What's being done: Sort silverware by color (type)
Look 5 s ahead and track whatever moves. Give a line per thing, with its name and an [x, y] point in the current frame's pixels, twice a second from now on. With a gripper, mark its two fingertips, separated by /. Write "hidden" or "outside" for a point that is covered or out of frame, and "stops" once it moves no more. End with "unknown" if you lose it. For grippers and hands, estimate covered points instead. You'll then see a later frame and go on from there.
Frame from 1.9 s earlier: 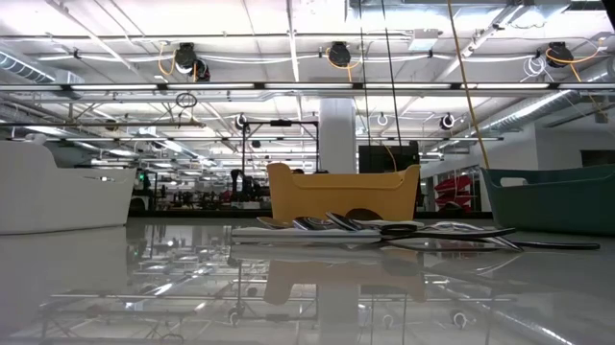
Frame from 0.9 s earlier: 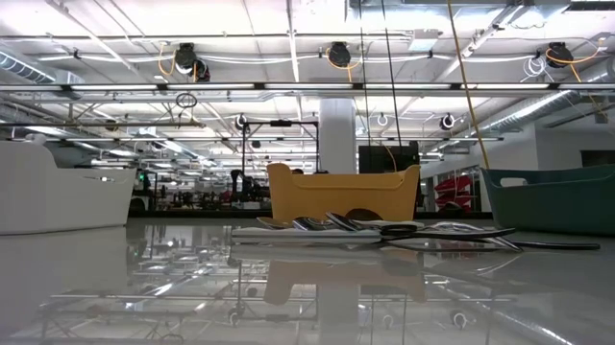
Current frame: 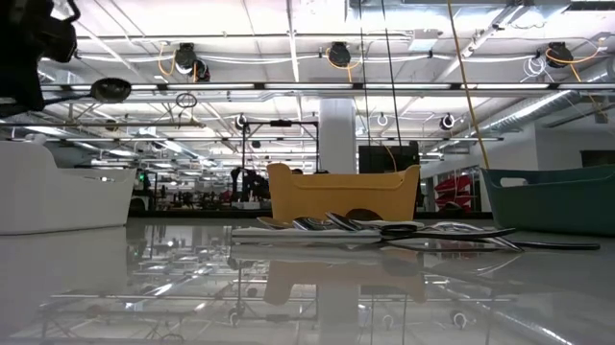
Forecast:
dark round-bowled metal spoon: [58, 99] [56, 124] [54, 144] hidden hidden hidden hidden hidden hidden hidden hidden
dark metal spoon: [404, 226] [404, 226] [404, 226] [404, 226] [404, 226] [404, 226] [404, 226] [404, 226] [404, 225] [399, 159] [345, 59]
robot's left gripper: [36, 110]/[36, 110] [46, 114]/[46, 114] [9, 158]/[9, 158] [9, 172]/[20, 167] [70, 105]/[78, 93] [76, 99]/[84, 85] [66, 96]/[72, 81] [66, 96]/[71, 82] [68, 96]/[75, 82] [69, 95]/[77, 81] [124, 40]/[130, 15]
robot's right gripper: outside outside outside outside outside/[361, 8] [326, 134]/[362, 134] [334, 187]/[375, 186] [362, 228]/[402, 234] [404, 248]/[408, 249] [414, 173]/[417, 173] [336, 61]/[338, 63]

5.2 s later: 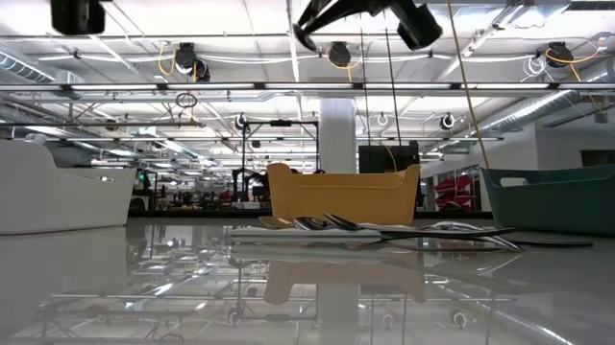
dark metal spoon: [310, 21] [306, 7] [293, 2] [286, 5] [286, 8] [284, 11] [206, 16] [136, 36] [96, 65] [77, 93] [58, 121]
robot's left gripper: outside outside [240, 16]/outside [275, 15]/outside [294, 21]/outside [296, 21]/[297, 20] [228, 12]/[228, 12] [125, 43]/[125, 43] [26, 70]/[26, 70] outside outside
robot's right gripper: [305, 35]/[307, 37] [299, 21]/[300, 22] outside [288, 1]/[289, 2] [288, 1]/[289, 3] outside/[290, 5] outside/[311, 13] outside/[324, 17] outside/[355, 23] [352, 10]/[371, 35] [361, 23]/[381, 46]

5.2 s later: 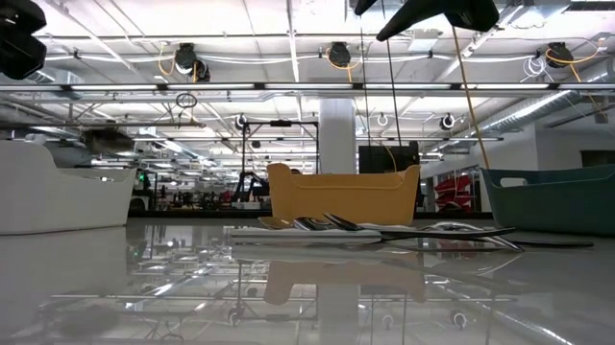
long shiny metal spoon: [455, 236] [455, 236] [455, 236] [455, 236] [455, 236] [455, 236] [455, 236] [455, 236] [455, 236] [456, 236] [447, 219]
robot's left gripper: outside outside outside outside outside/[10, 162] outside/[1, 185] outside [48, 150]/[52, 150] [45, 142]/[58, 139] [88, 92]/[101, 82] [88, 91]/[100, 81]
robot's right gripper: [360, 22]/[380, 46] [366, 28]/[387, 52] [391, 121]/[418, 143] [370, 117]/[399, 141] [371, 117]/[399, 141] [374, 116]/[401, 140] [375, 115]/[402, 140] [374, 115]/[402, 140] [394, 154]/[421, 171] [419, 257]/[435, 257] [433, 265]/[435, 265]

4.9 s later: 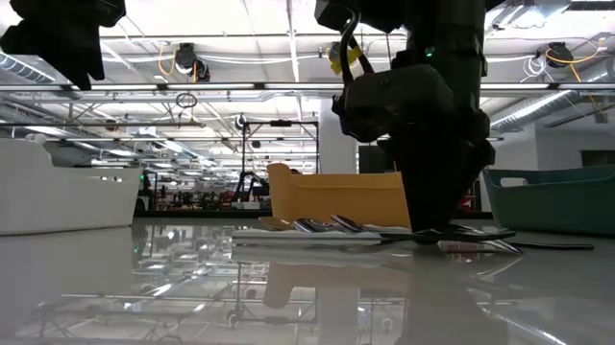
long shiny metal spoon: [459, 238] [400, 146] [277, 16] [269, 1] [261, 2] hidden hidden hidden hidden hidden [119, 16]
robot's left gripper: [87, 91]/[99, 82] [119, 66]/[129, 48] outside [218, 5]/outside [248, 34]/outside [258, 15]/[260, 11] [252, 14]/[252, 13] outside outside outside [111, 19]/[111, 19]
robot's right gripper: [427, 271]/[435, 269] [383, 162]/[384, 163] [280, 25]/[280, 25] outside [265, 3]/[265, 3] [265, 2]/[265, 3] outside/[267, 6] outside/[276, 22] [278, 4]/[296, 31] [307, 33]/[327, 57] [321, 45]/[341, 68]

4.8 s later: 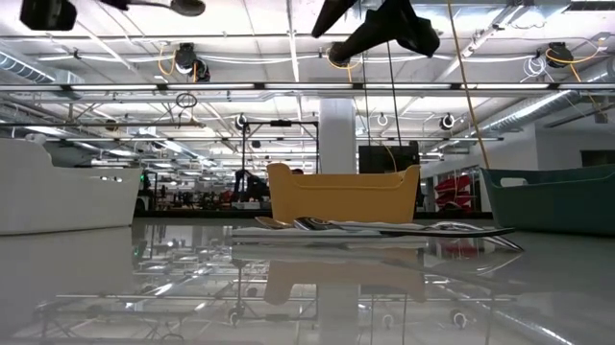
long shiny metal spoon: [133, 3] [98, 34] [65, 80] hidden hidden hidden hidden hidden hidden hidden hidden
white-handled spoon: [341, 225] [341, 225] [341, 225] [341, 225] [341, 225] [341, 225] [341, 225] [341, 225] [341, 225] [339, 222] [325, 209]
robot's left gripper: [130, 6]/[130, 6] [81, 38]/[81, 38] [12, 77]/[12, 77] outside outside outside outside [5, 99]/[11, 91] [33, 72]/[37, 63] [33, 74]/[37, 66] [32, 76]/[36, 68]
robot's right gripper: [316, 43]/[335, 65] [331, 47]/[351, 69] [339, 47]/[359, 69] [343, 51]/[363, 73] [347, 72]/[368, 91] [367, 144]/[385, 153] [363, 155]/[380, 163] [357, 203]/[362, 204] [369, 256]/[374, 249] [381, 265]/[381, 265] [361, 240]/[362, 239]

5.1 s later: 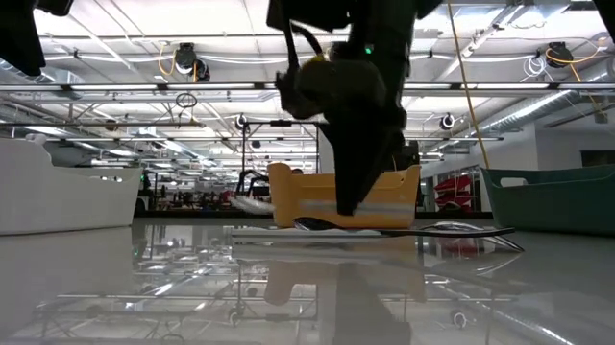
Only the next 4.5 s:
white-handled spoon: [323, 206] [285, 115] [280, 34] [325, 15] [387, 11] [503, 77] [568, 148] hidden hidden hidden
robot's left gripper: [32, 76]/[36, 68] [33, 76]/[36, 68] [33, 75]/[36, 68] [33, 75]/[36, 67] [33, 75]/[36, 67] [33, 75]/[36, 67] [33, 73]/[36, 65] [34, 68]/[37, 60] [41, 65]/[44, 57] [44, 65]/[46, 56]
robot's right gripper: [352, 226]/[353, 226] [309, 130]/[311, 131] [298, 47]/[300, 50] [356, 22]/[358, 24] [404, 1]/[405, 3] [532, 71]/[534, 71] outside outside [497, 109]/[517, 118] [416, 112]/[441, 124]

